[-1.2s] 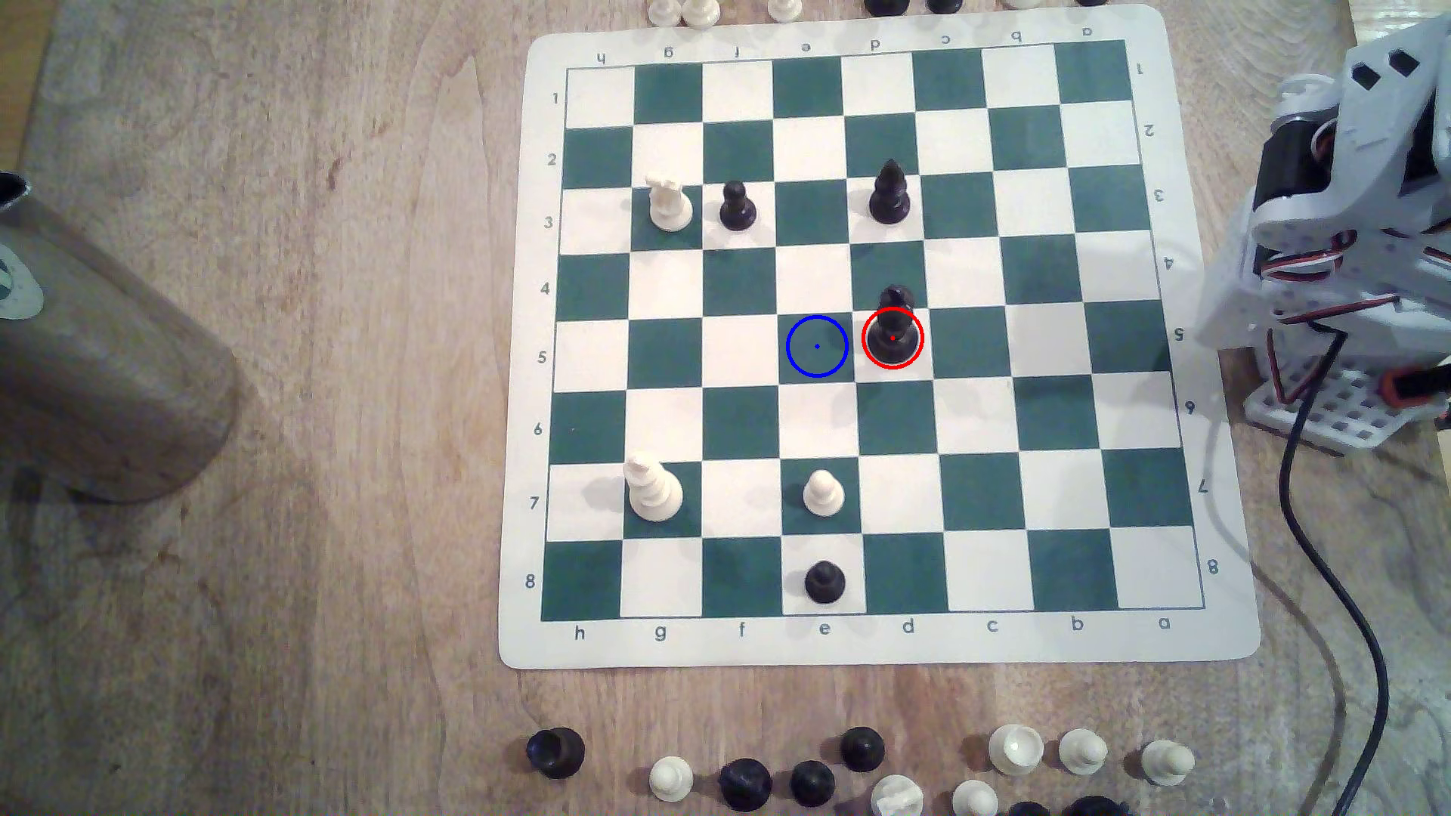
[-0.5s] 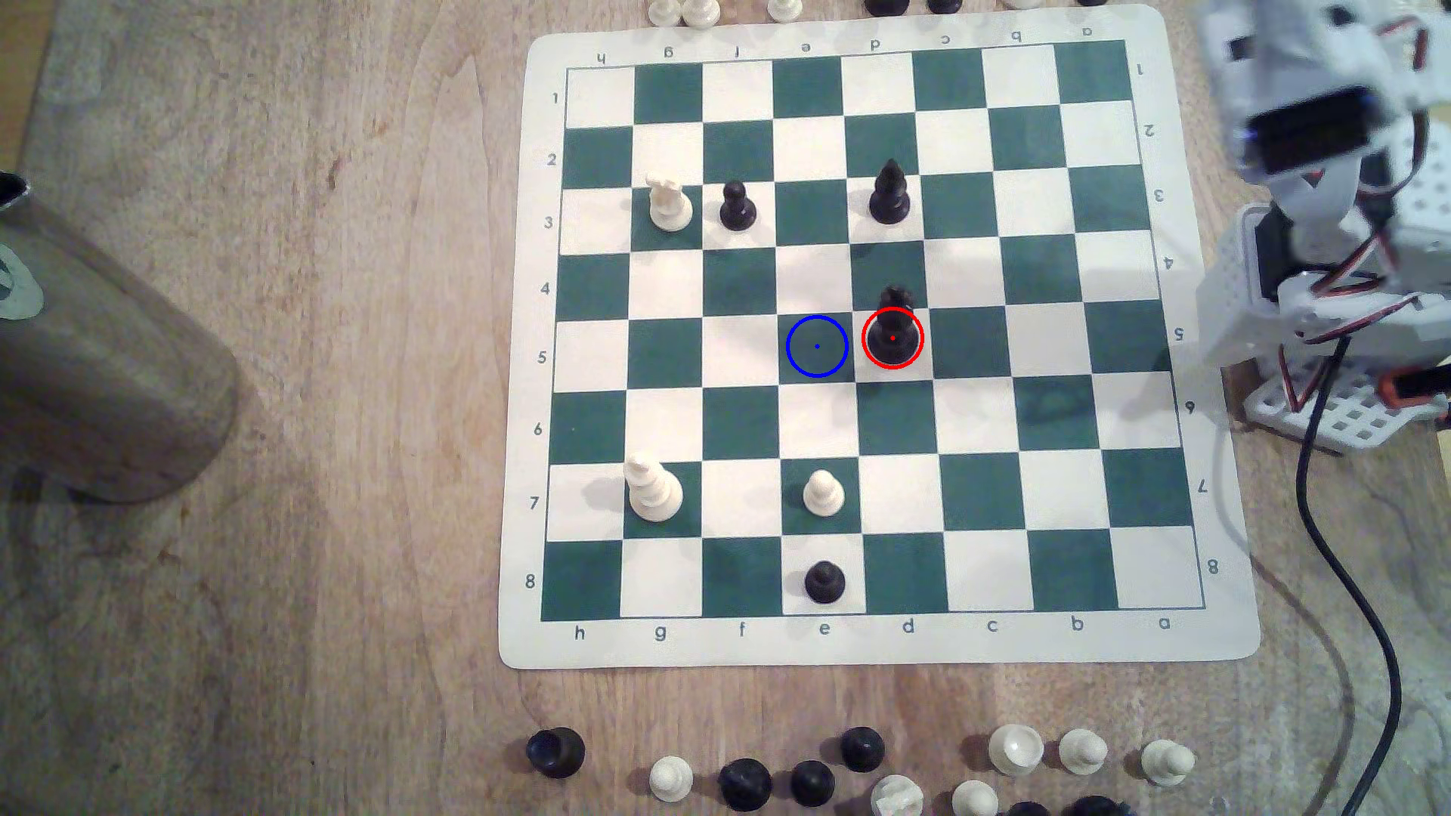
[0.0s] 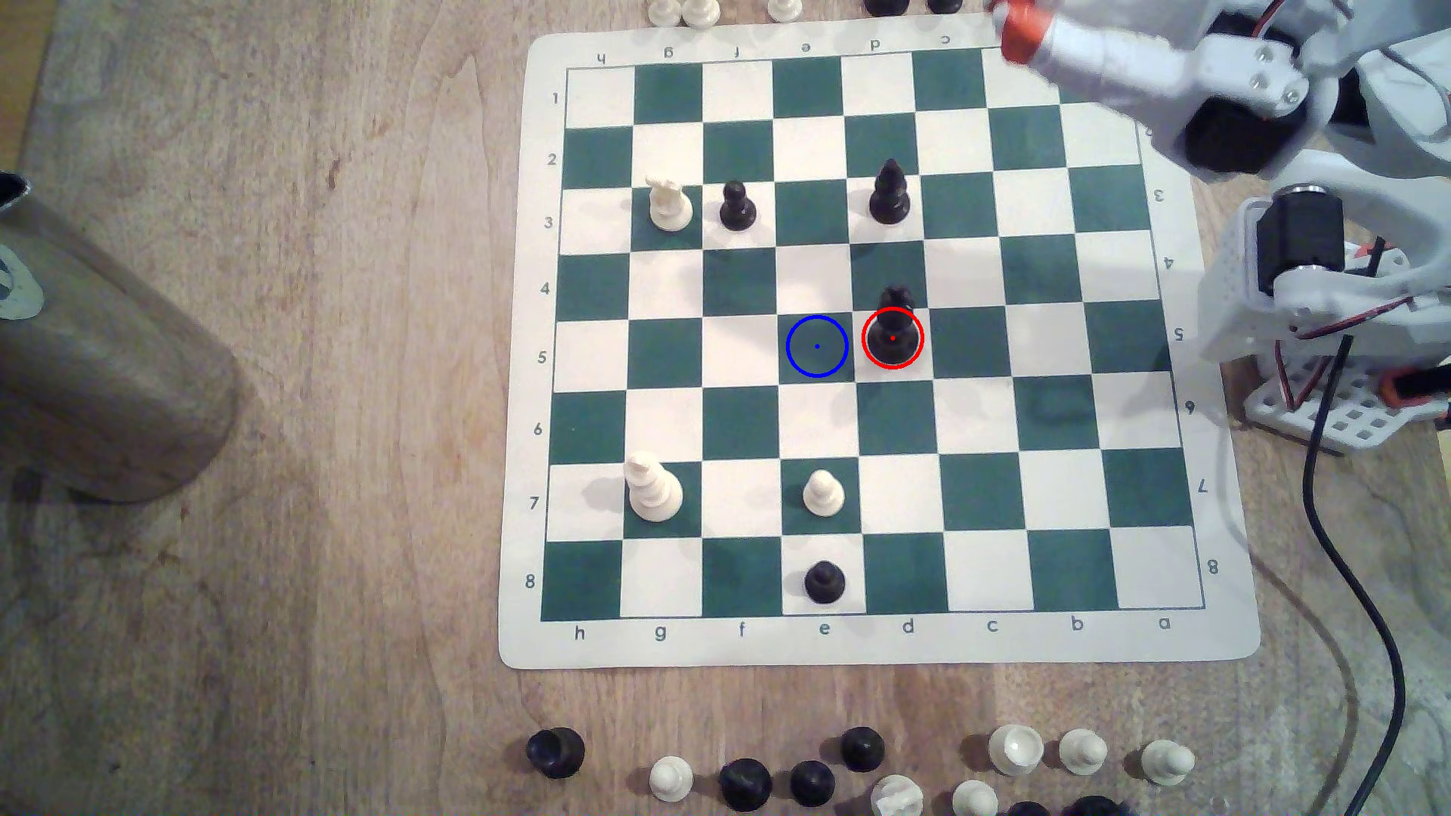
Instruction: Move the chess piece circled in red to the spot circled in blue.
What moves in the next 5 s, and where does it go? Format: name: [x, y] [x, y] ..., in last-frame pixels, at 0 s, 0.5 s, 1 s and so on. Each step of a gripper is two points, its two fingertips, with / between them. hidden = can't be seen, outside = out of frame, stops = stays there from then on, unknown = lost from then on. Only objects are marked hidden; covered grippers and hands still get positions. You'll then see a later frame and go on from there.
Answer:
black chess king: [893, 326] [893, 326] [893, 326] [893, 326] [894, 325] [896, 322] [899, 319] [885, 316] [848, 312] [818, 312] [814, 329]
gripper: [971, 24]/[970, 25] [974, 203]/[974, 239] [948, 244]/[950, 289] [894, 264]/[896, 310] [879, 286]/[882, 329] [884, 292]/[888, 325] [886, 292]/[889, 311] [923, 277]/[924, 291] [883, 254]/[884, 269] [829, 304]/[831, 318] [826, 324]/[827, 337]

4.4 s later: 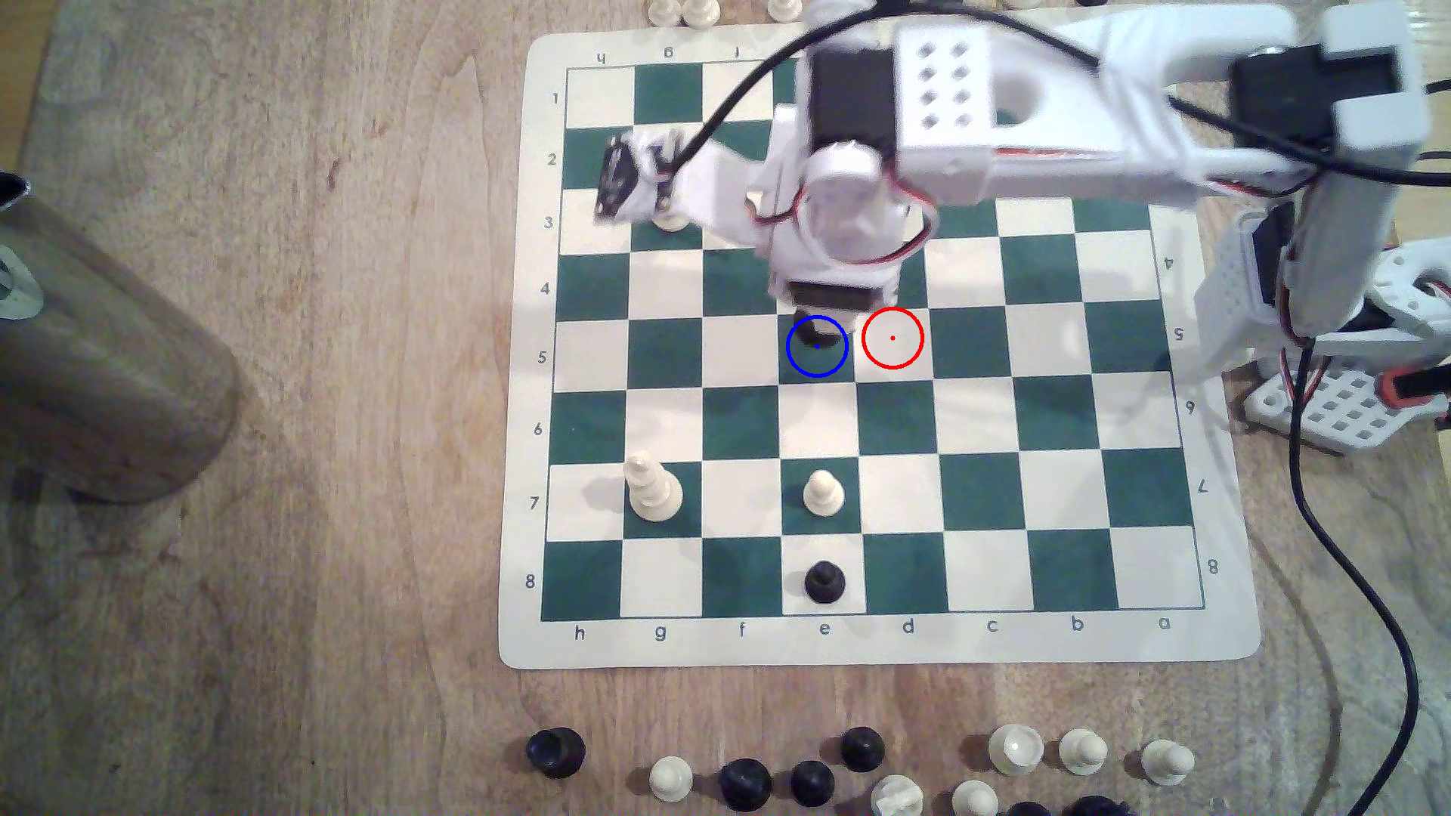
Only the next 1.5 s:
black chess king: [819, 308] [815, 325] [812, 342] [812, 342]
gripper: [838, 297]/[839, 311] [823, 321]/[824, 334] [815, 327]/[817, 349] [841, 322]/[848, 390]

